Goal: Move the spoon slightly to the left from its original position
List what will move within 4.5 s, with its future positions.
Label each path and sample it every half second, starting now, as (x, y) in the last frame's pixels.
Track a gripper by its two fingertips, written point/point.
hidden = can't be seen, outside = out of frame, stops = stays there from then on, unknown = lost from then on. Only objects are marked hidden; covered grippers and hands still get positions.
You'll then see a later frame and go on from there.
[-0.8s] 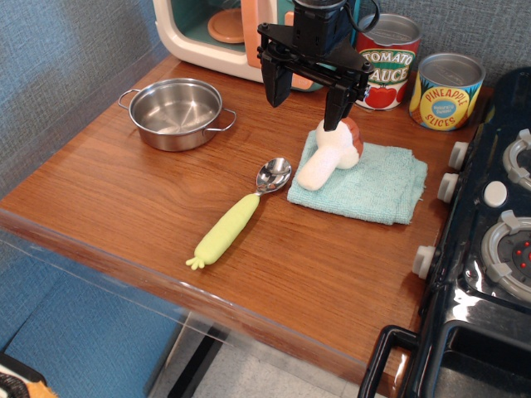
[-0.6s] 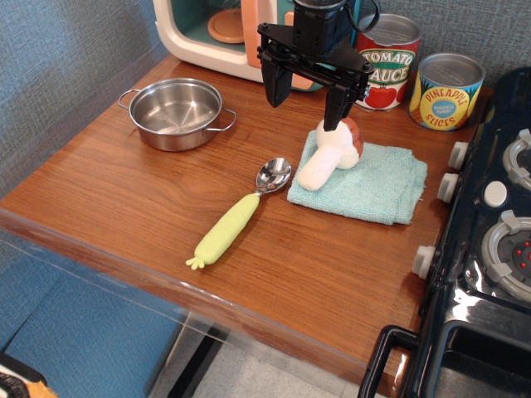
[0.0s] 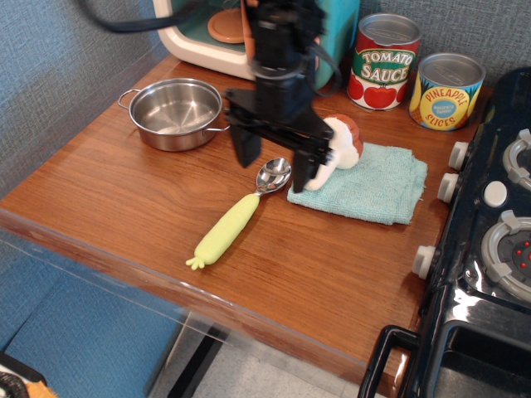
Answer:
spoon with green handle: (238, 214) (238, 214) (238, 214) (238, 214) (241, 216) (213, 193) (166, 183) (165, 186) stops
black robot gripper: (246, 165)/(298, 191) (201, 188)/(254, 214) (196, 211)/(249, 237) (196, 233)/(248, 257) (211, 236)/(241, 250) (182, 214)/(212, 229) (136, 204)/(166, 217) (134, 205)/(166, 219) (129, 196)/(173, 214) (120, 183)/(171, 203)

